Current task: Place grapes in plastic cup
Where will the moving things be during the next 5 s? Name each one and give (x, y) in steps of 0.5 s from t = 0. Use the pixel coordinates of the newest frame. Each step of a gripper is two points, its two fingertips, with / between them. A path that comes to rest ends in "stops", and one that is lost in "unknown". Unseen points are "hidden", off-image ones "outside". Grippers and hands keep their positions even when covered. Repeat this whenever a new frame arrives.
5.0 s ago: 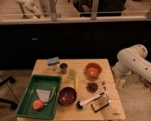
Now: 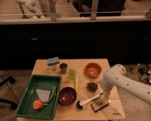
robot's right gripper: (104, 98)/(95, 83) (103, 100)/(94, 84) (101, 99)/(93, 84) (99, 97)/(91, 82) (97, 95)/(89, 81) (96, 94)/(88, 81) (96, 95)/(88, 82) stops

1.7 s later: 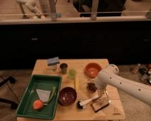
white dish brush with black bristles: (88, 101) (88, 101) (88, 101) (88, 101) (88, 101) (88, 100) (87, 99) (87, 99) stops
robot's right gripper: (98, 96)/(90, 82) (97, 95)/(88, 81) (96, 94)/(88, 81) (96, 95)/(88, 82) (96, 96)/(88, 83) (96, 96)/(87, 83) (96, 96)/(87, 83) (96, 95)/(87, 82) (95, 94)/(86, 81) (93, 90)/(89, 84) (92, 88)/(91, 88)

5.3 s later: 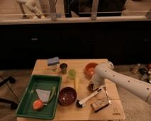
bunch of dark red grapes: (93, 86) (92, 86) (90, 86) (89, 86) (87, 86) (86, 86) (84, 86) (83, 85) (81, 85) (80, 84) (78, 83)
robot's right gripper: (92, 89)/(91, 88) (92, 87)/(91, 87) (91, 86)/(91, 85) (91, 85)/(91, 84) (91, 84)/(90, 83) (89, 82)/(88, 81) (85, 82)/(85, 81) (83, 83)/(83, 82) (80, 83)/(80, 83) (79, 84)/(78, 83) (77, 83)/(77, 82)

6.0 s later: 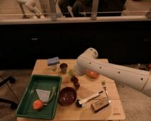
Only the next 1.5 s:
bunch of dark red grapes: (75, 82) (74, 78) (74, 73) (73, 69)
robot's right gripper: (75, 77)/(75, 76) (76, 73)/(75, 72) (76, 69)/(75, 68) (74, 65)/(73, 64)

